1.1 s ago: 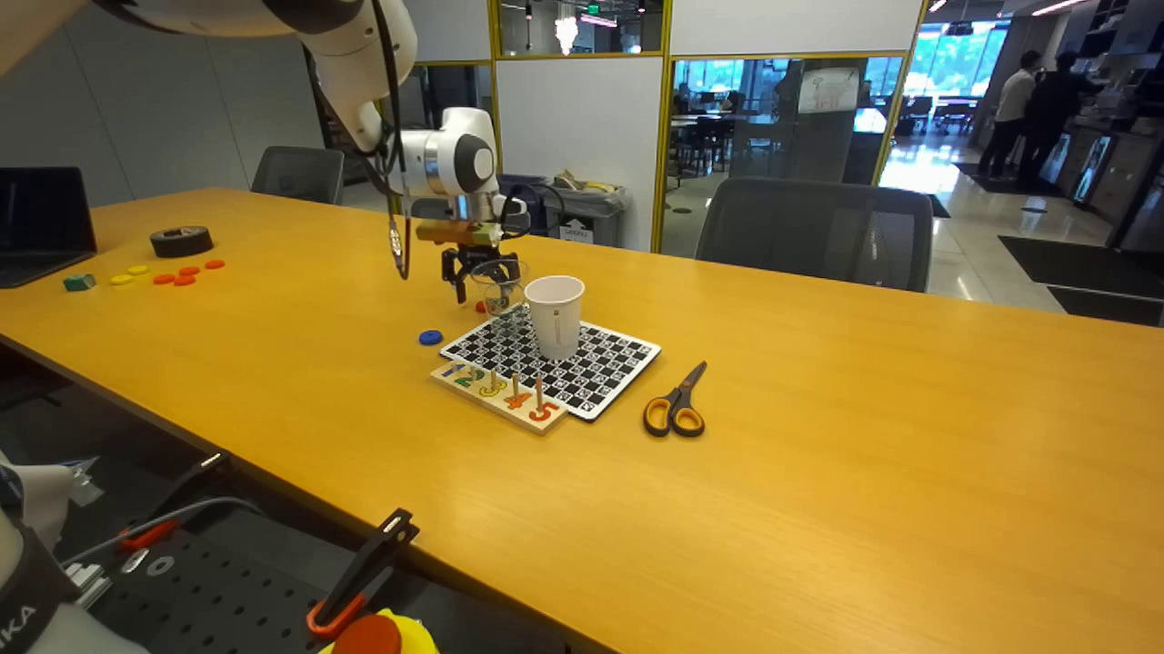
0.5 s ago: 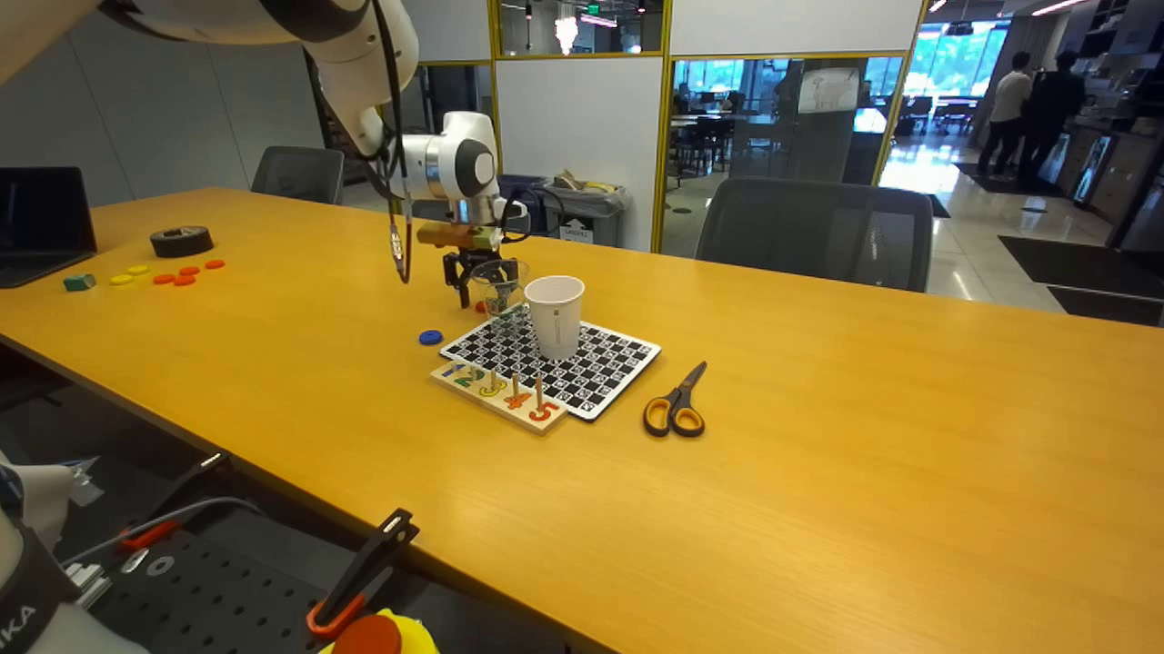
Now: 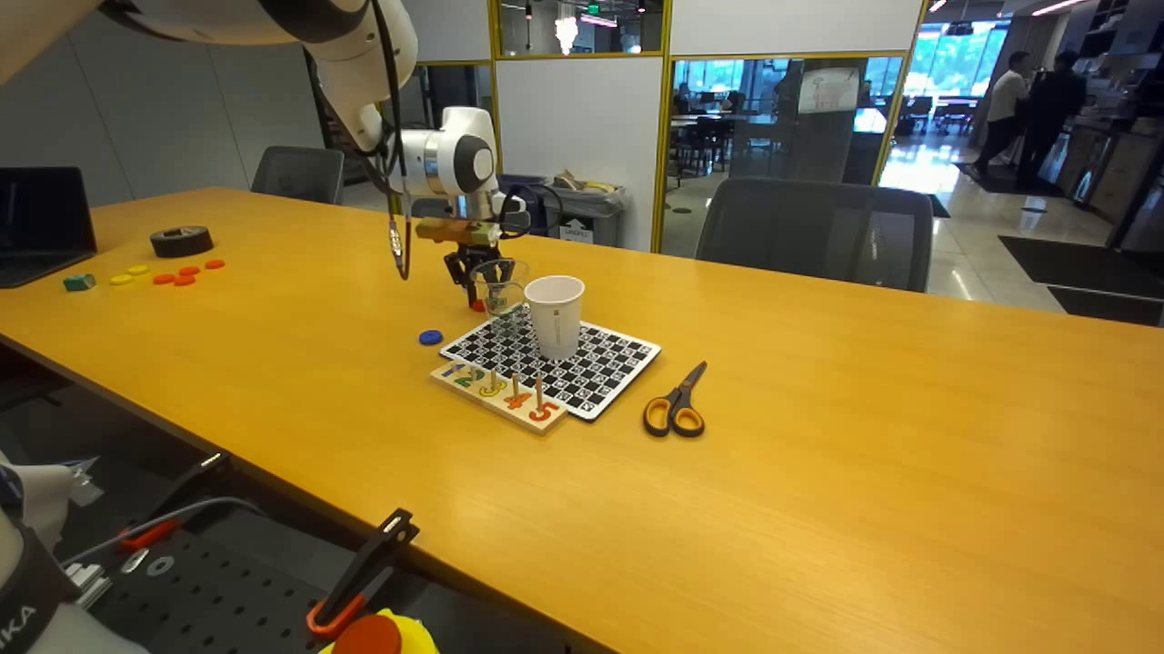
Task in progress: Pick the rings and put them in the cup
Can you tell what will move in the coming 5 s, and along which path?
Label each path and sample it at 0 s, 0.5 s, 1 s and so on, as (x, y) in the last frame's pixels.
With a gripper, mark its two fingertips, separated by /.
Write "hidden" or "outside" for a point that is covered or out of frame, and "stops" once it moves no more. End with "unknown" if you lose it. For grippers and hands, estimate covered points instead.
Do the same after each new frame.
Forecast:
red ring: (480, 305) (492, 275) (513, 223) (525, 247) (535, 283) (540, 285) hidden hidden hidden hidden hidden
gripper: (494, 307)/(476, 305) (502, 280)/(485, 278) (528, 221)/(514, 217) (545, 243)/(534, 238) (546, 288)/(537, 281) (551, 290)/(543, 282) (557, 291)/(544, 277) (500, 250)/(479, 233) (394, 275)/(372, 253) (402, 328)/(389, 303) (428, 341)/(421, 317)

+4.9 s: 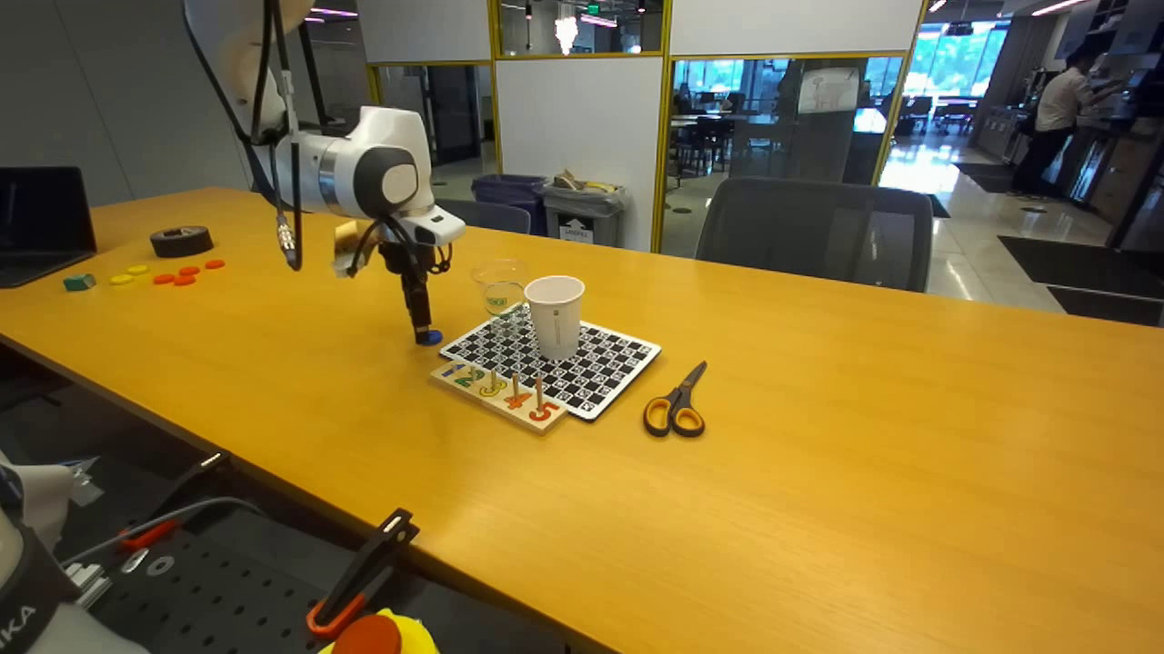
blue ring: (431, 336) (431, 336) (431, 336) (430, 335) (443, 291) (460, 288) (478, 303) (495, 319) (500, 329) stops
gripper: (424, 340)/(416, 316) (430, 343)/(425, 318) (432, 344)/(427, 322) (428, 342)/(426, 332) (437, 306)/(433, 296) (483, 245)/(478, 235) (499, 259)/(495, 250) (500, 266)/(493, 252) (483, 239)/(455, 224) (462, 182)/(418, 173) (503, 170)/(437, 148)

